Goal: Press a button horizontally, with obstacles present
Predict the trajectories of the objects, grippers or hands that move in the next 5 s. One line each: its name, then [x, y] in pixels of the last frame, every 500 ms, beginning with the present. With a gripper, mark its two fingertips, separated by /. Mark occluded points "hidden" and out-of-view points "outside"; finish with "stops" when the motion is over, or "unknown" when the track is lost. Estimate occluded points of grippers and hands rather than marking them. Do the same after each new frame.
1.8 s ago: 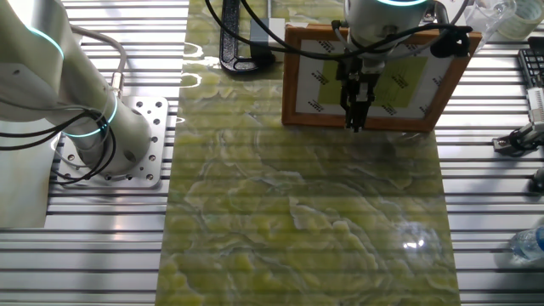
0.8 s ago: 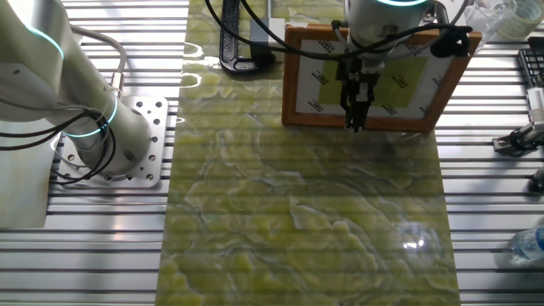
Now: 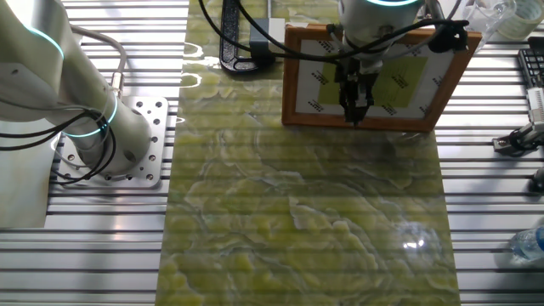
gripper: [342, 91]/[348, 122] [345, 105]/[347, 111] [345, 107]/[345, 107] [345, 107]/[345, 107] [345, 106]/[345, 106] [353, 93]/[353, 93] [358, 87]/[358, 87] stops

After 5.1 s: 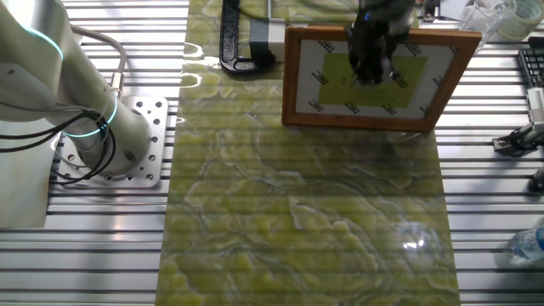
gripper: [358, 84]/[358, 84] [366, 53]/[366, 53] [379, 23]/[379, 23] [367, 9]/[367, 9] [364, 3]/[364, 3] [365, 5]/[365, 5] [364, 6]/[364, 6] [365, 5]/[365, 5] [364, 6]/[364, 6] [359, 1]/[359, 1] outside

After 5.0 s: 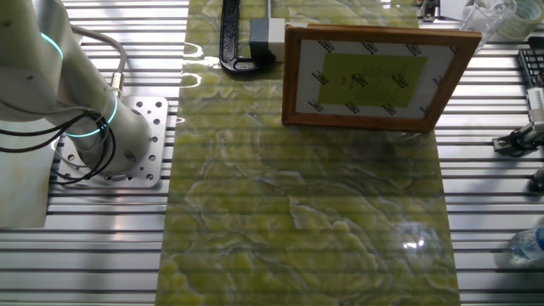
gripper: outside outside/[358, 2] outside/[363, 2] outside/[362, 3] outside/[363, 3] outside/[362, 3] outside/[368, 5] stops

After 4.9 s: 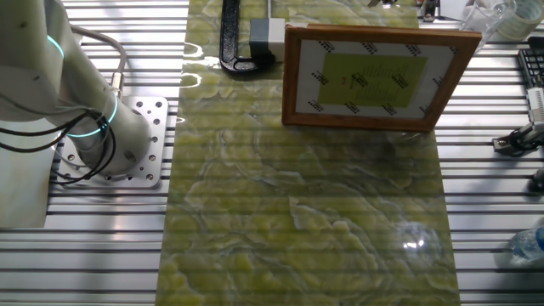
gripper: outside/[369, 7] outside/[363, 8] outside/[338, 12] outside/[332, 12] [290, 2]/[326, 22] [289, 2]/[325, 23] [281, 6]/[315, 26] [261, 16]/[293, 32] [267, 16]/[294, 31] [275, 11]/[302, 29] [277, 7]/[305, 29]

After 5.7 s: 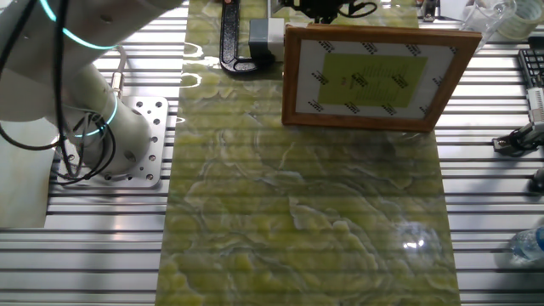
gripper: [272, 14]/[300, 34] [273, 15]/[300, 37] [265, 20]/[293, 41] [265, 20]/[292, 41] [264, 20]/[291, 41] [263, 22]/[289, 43] stops

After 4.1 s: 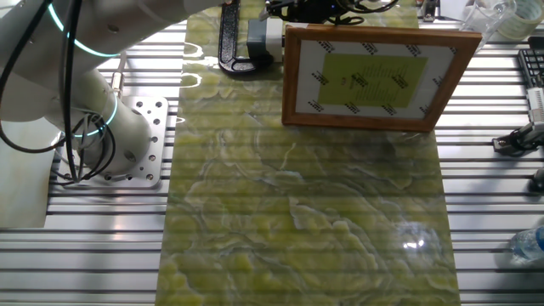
gripper: [260, 20]/[286, 42] [260, 20]/[286, 42] [259, 20]/[285, 42] [258, 19]/[283, 44] [258, 19]/[284, 43] [262, 16]/[288, 40] [265, 16]/[292, 40] [273, 13]/[300, 38] [270, 7]/[300, 34] outside/[305, 24] outside/[302, 6]

